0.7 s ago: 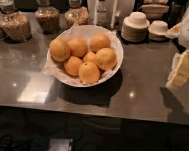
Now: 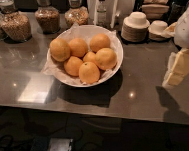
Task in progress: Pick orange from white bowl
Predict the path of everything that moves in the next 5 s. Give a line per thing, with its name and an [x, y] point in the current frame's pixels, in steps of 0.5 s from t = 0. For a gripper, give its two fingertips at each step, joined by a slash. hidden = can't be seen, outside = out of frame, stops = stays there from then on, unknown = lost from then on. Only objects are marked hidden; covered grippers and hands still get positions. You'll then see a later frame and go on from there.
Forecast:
robot gripper: [167, 87]/[161, 35] [143, 81]/[134, 31] [118, 76]/[106, 28] [95, 72]/[80, 26] [76, 69]/[63, 24] [58, 66]/[45, 21] [49, 63]/[40, 18] [54, 61]/[48, 20] [56, 61]/[53, 22] [58, 63]/[57, 23] [59, 65]/[59, 25]

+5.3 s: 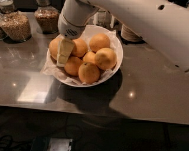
orange: [60, 50] [60, 50] [60, 50] [60, 50] [60, 50] [59, 51] [59, 51] [66, 41] [76, 33] [76, 30] [70, 32]
robot gripper: [60, 66]/[60, 27] [61, 69]/[61, 30] [61, 71]/[61, 32] [61, 73]/[61, 35] [61, 71]/[61, 38] [61, 66]/[60, 40] [61, 64]/[60, 41] [67, 57]/[68, 31] [77, 51]/[77, 20] [76, 52]/[76, 13] [71, 58]/[67, 10]

